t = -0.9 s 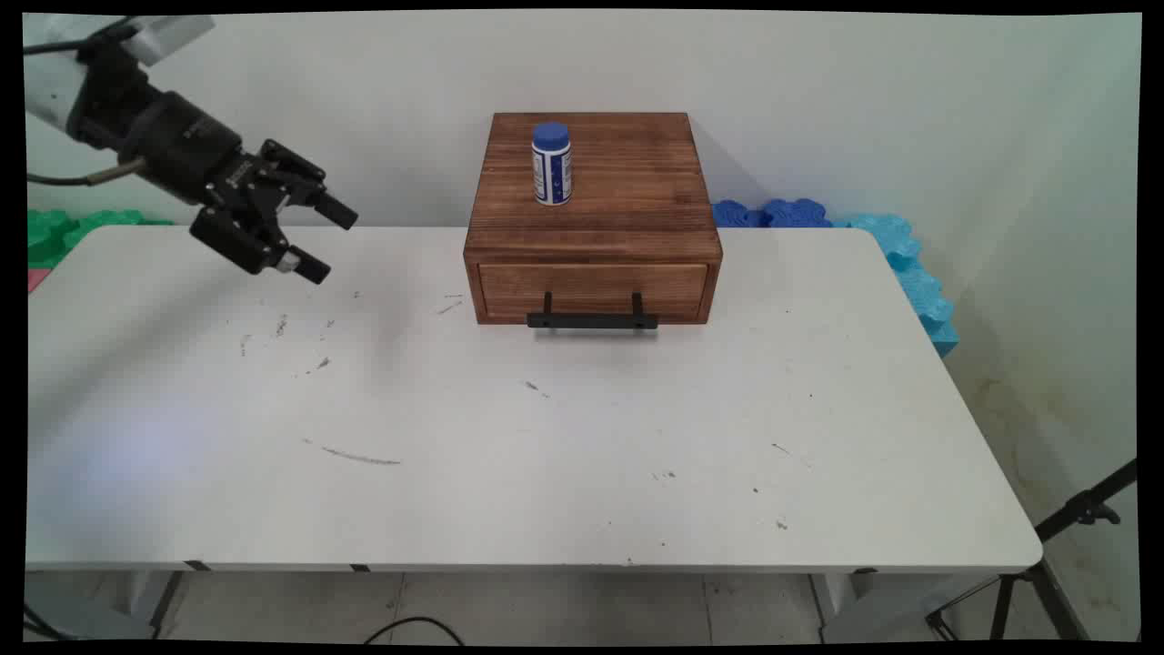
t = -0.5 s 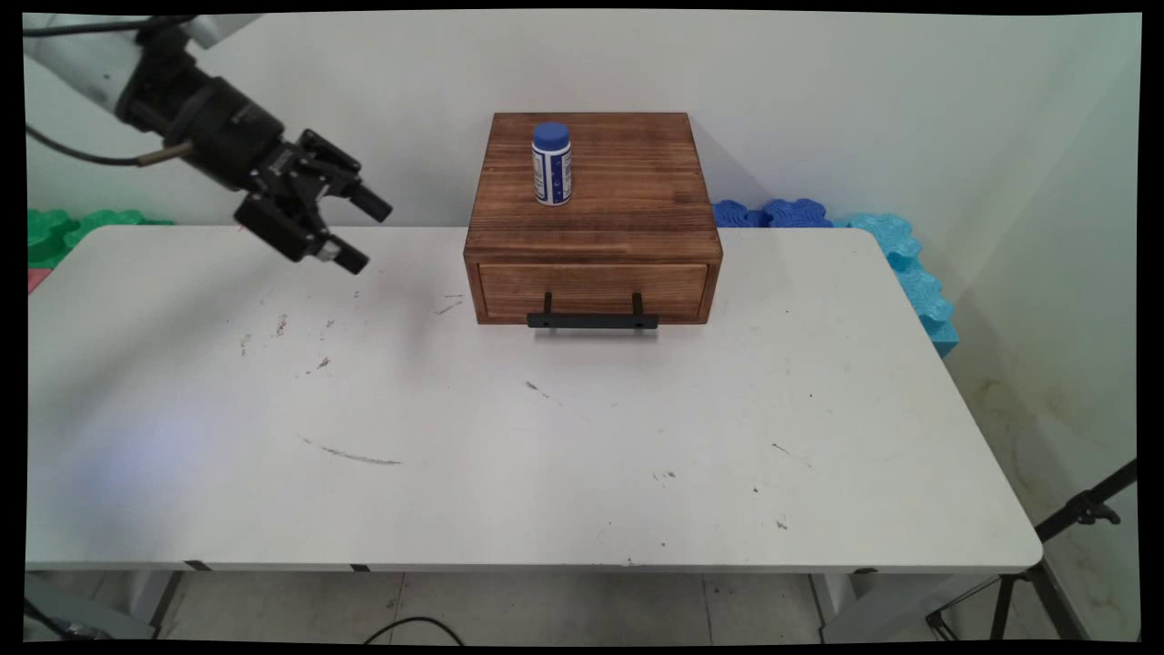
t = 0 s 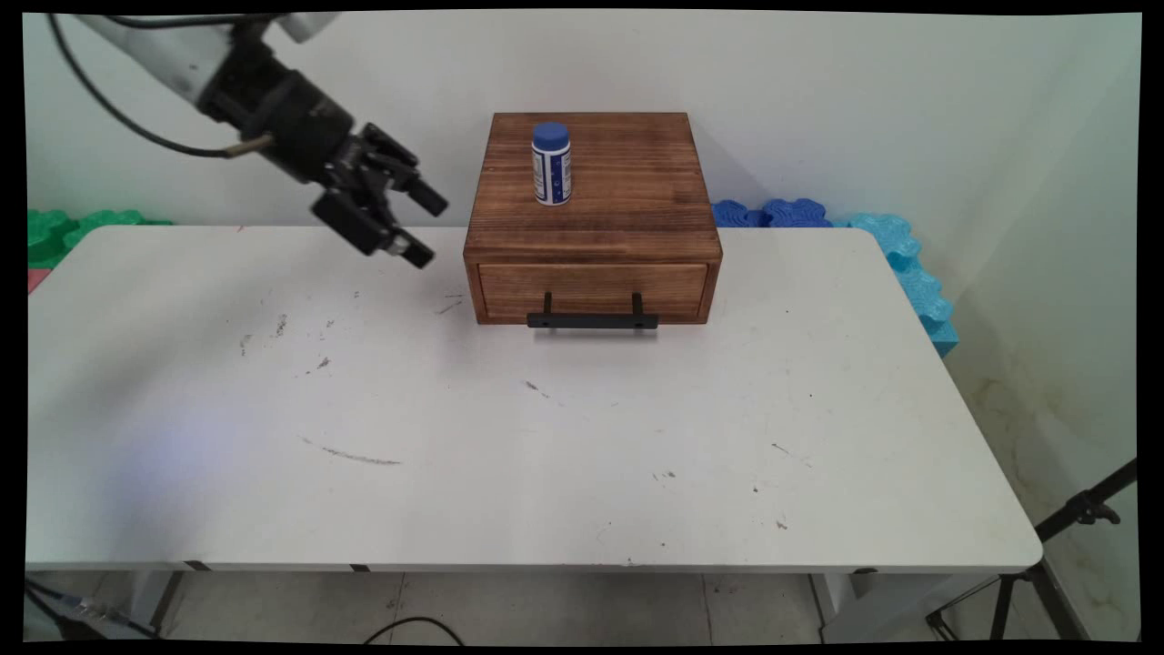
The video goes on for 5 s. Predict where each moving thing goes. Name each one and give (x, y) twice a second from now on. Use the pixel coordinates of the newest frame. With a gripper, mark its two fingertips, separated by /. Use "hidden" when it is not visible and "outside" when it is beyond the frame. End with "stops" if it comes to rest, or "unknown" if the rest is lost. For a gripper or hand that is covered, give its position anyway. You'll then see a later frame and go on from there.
wooden drawer with black handle: (593, 291) (593, 291) (593, 291) (593, 291) (593, 292) (593, 297) (593, 306) (593, 318) (593, 330) stops
black robot gripper: (427, 260)/(442, 207) (485, 291)/(496, 238) (541, 323)/(548, 268) (583, 351)/(579, 295) (601, 370)/(595, 314) (611, 387)/(602, 331) (619, 412)/(608, 349) (618, 437)/(611, 371) (615, 459)/(611, 392) (612, 466)/(609, 399) (610, 470)/(606, 403)

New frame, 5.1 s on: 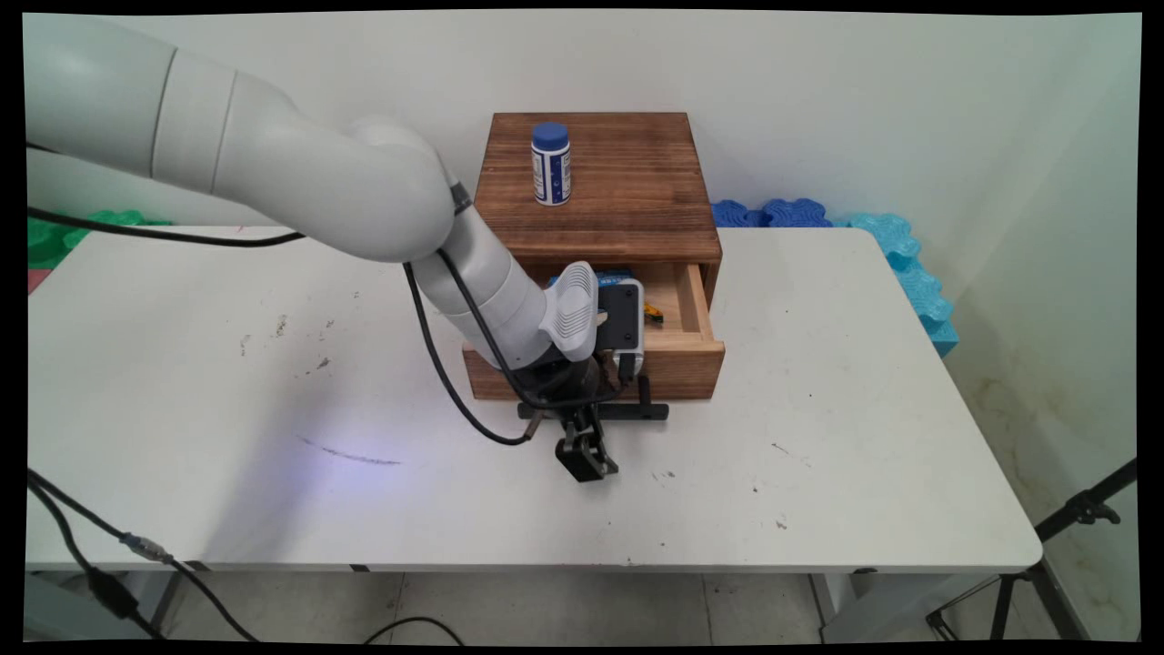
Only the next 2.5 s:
wooden drawer with black handle: (593, 335) (593, 335) (595, 338) (595, 350) (595, 363) (595, 371)
small blue box: (593, 289) (593, 290) (593, 293) (593, 312) (593, 328) (593, 338)
small yellow toy: (644, 313) (644, 314) (644, 317) (644, 336) (646, 355) (646, 368)
black robot gripper: (609, 471)/(606, 404) (599, 473)/(597, 406) (604, 491)/(600, 415) (611, 519)/(606, 439) (604, 547)/(601, 464) (593, 564)/(593, 480)

